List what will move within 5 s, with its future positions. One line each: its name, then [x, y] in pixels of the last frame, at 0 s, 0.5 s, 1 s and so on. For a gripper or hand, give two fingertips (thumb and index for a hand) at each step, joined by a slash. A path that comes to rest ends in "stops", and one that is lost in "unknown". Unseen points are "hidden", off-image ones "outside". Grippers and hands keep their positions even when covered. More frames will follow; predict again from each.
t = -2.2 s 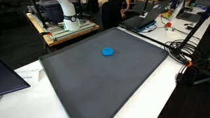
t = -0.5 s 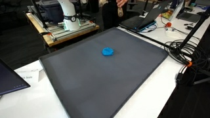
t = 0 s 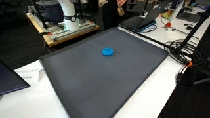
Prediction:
wooden hand roller: [120, 9] [120, 10] [121, 10] [121, 10] [122, 8] [122, 9] [121, 8] [113, 10] [107, 13] [103, 15] [107, 22]
human hand: [118, 2]/[118, 5] [118, 4]/[118, 7] [119, 4]/[119, 7] [119, 3]/[120, 7] [120, 2]/[120, 5] [123, 3]/[124, 6] [124, 7]/[124, 11] [126, 7]/[126, 10] [125, 6]/[125, 9] stops
gripper: outside outside outside outside outside outside outside outside outside outside [104, 5]/[109, 4]

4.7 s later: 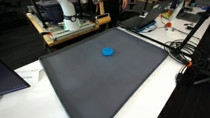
wooden hand roller: [103, 16] [109, 25] [111, 33] [112, 38] [113, 44] [115, 47] [114, 49] [111, 52] [109, 45] [109, 35] [112, 33]
human hand: [123, 6]/[122, 9] [125, 6]/[125, 9] [126, 6]/[127, 9] [127, 6]/[127, 9] [127, 6]/[127, 9] [128, 6]/[128, 9] [128, 6]/[128, 9] [127, 6]/[127, 9] [125, 6]/[125, 10] [124, 6]/[124, 10] outside
gripper: outside [106, 9]/[111, 8] [108, 19]/[113, 17] [108, 24]/[115, 22] [110, 32]/[117, 30] [112, 38]/[119, 36] [109, 41]/[116, 39] [104, 45]/[111, 43] [101, 35]/[108, 32] [103, 21]/[110, 18] [110, 14]/[115, 13]

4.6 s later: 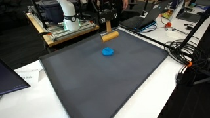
wooden hand roller: [109, 33] [113, 34] [117, 34] [120, 35] [119, 37] [119, 39] [119, 41] [122, 39] [122, 34] [115, 31] [109, 31]
gripper: [104, 19]/[110, 16] [111, 14]/[116, 12] [117, 15]/[120, 14] [124, 22]/[125, 21] [126, 28]/[125, 27] [127, 30]/[125, 28] [127, 31]/[125, 29] [131, 29]/[129, 27] [130, 20]/[130, 18] [120, 16]/[122, 14] [106, 17]/[110, 16]

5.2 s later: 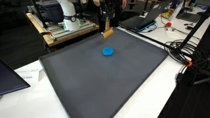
wooden hand roller: [107, 31] [106, 35] [104, 39] [103, 41] [103, 45] [103, 49] [104, 49] [105, 49] [106, 49] [109, 49] [113, 48]
gripper: [106, 18]/[110, 16] [105, 23]/[107, 21] [105, 26]/[105, 23] [104, 28]/[103, 24] [104, 33]/[104, 30] [104, 38]/[104, 34] [105, 37]/[105, 34] [107, 37]/[106, 34] [109, 37]/[108, 34] [111, 37]/[110, 33] [114, 36]/[112, 33]

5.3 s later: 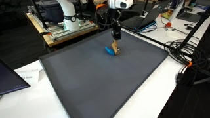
wooden hand roller: [115, 48] [118, 49] [121, 48] [124, 46] [123, 44] [120, 42] [118, 43] [117, 42] [117, 39] [120, 42] [119, 44]
gripper: [116, 37]/[114, 34] [118, 38]/[116, 35] [120, 37]/[118, 34] [123, 35]/[122, 32] [122, 32]/[122, 29] [118, 30]/[119, 27] [118, 31]/[119, 27] [118, 30]/[119, 27] [120, 26]/[122, 23] [127, 31]/[129, 29] [127, 33]/[130, 32]

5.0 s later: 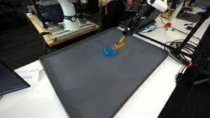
wooden hand roller: [119, 44] [120, 43] [124, 41] [125, 40] [122, 39] [122, 40] [122, 40] [122, 40] [124, 41] [122, 42] [118, 43]
human hand: [128, 5]/[128, 9] [128, 5]/[128, 9] [126, 6]/[127, 9] [124, 6]/[125, 9] [123, 6]/[123, 9] [123, 5]/[123, 9] [123, 6]/[123, 9] [123, 6]/[122, 10] [122, 6]/[122, 10] outside [121, 6]/[121, 10]
gripper: [127, 33]/[130, 32] [128, 31]/[131, 31] [134, 28]/[137, 29] [132, 27]/[134, 28] [128, 25]/[130, 26] [128, 26]/[129, 27] [127, 27]/[128, 28] [127, 27]/[128, 28] [127, 26]/[129, 26] [122, 27]/[125, 25] [114, 31]/[118, 28]

